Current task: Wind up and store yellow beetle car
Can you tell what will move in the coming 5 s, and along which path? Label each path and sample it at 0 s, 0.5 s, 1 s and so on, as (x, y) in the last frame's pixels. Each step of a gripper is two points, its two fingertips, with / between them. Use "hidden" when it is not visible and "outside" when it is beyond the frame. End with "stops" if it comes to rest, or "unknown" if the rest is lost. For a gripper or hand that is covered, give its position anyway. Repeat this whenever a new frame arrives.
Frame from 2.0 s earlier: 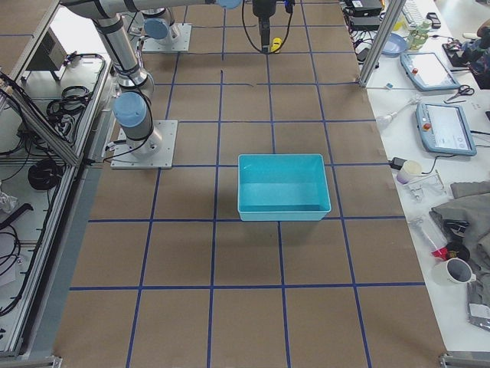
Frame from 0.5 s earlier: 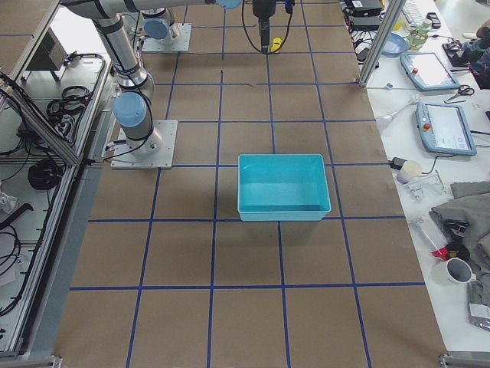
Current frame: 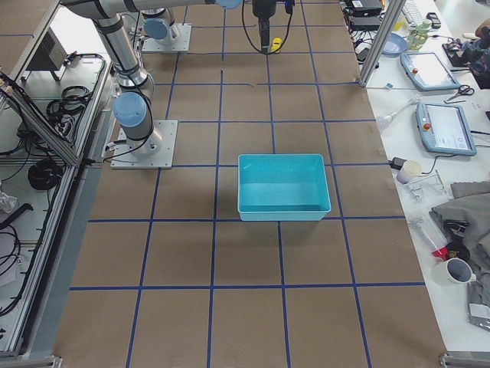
robot's left gripper: outside outside outside outside outside (269, 4)/(260, 12) (275, 25)/(262, 31) (282, 34)/(267, 36) (285, 41)/(269, 39) (286, 46)/(271, 44) (284, 46)/(270, 44)

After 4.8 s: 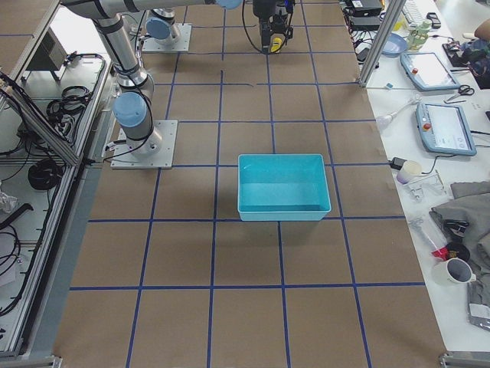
yellow toy beetle car: (276, 45) (276, 45) (276, 45) (276, 45) (276, 44) (276, 44) (276, 40) (275, 35) (275, 31) (274, 33) (275, 54)
robot's left gripper: (286, 47)/(271, 45) (283, 45)/(269, 43) (282, 46)/(270, 45) (280, 46)/(273, 45) (281, 45)/(273, 45) (280, 45)/(273, 45) (280, 42)/(273, 42) (279, 37)/(272, 37) (278, 32)/(271, 32) (277, 30)/(270, 30) (282, 26)/(267, 26)

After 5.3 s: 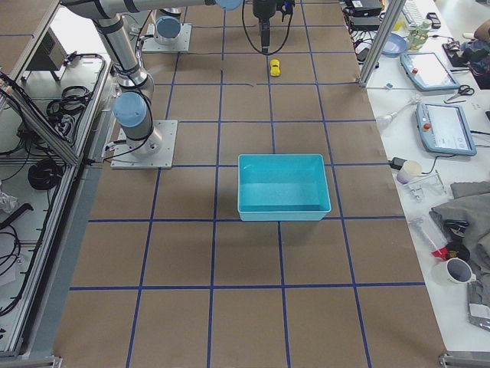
yellow toy beetle car: (275, 67) (279, 118) (281, 150) stops
robot's left gripper: (282, 24)/(267, 25) (283, 22)/(268, 23) (283, 12)/(269, 18) outside/(264, 5) outside outside outside stops
robot's right gripper: (264, 38)/(265, 53) (263, 38)/(265, 53) (263, 38)/(264, 54) (261, 44)/(263, 59) (260, 65)/(271, 79) (256, 94)/(271, 107) (265, 116)/(285, 123) (275, 134)/(296, 135) (270, 147)/(290, 147) (269, 152)/(288, 151) (277, 149)/(287, 149)

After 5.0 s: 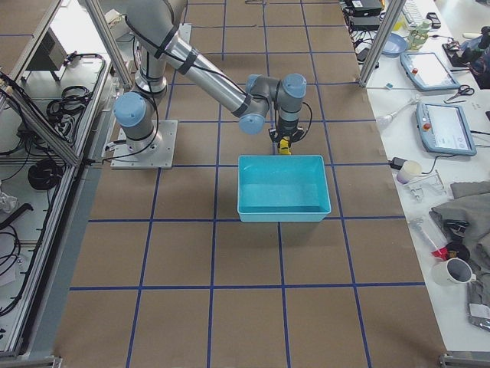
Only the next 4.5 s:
yellow toy beetle car: (284, 149) (288, 148) (292, 148) (282, 170) (273, 192) stops
robot's right gripper: (278, 148)/(288, 147) (287, 132)/(297, 131) (284, 150)/(295, 150) (268, 181)/(279, 182) (266, 191)/(277, 191) (265, 179)/(286, 181) (268, 129)/(292, 136) (269, 68)/(289, 80) (263, 38)/(276, 53) (273, 34)/(280, 49)

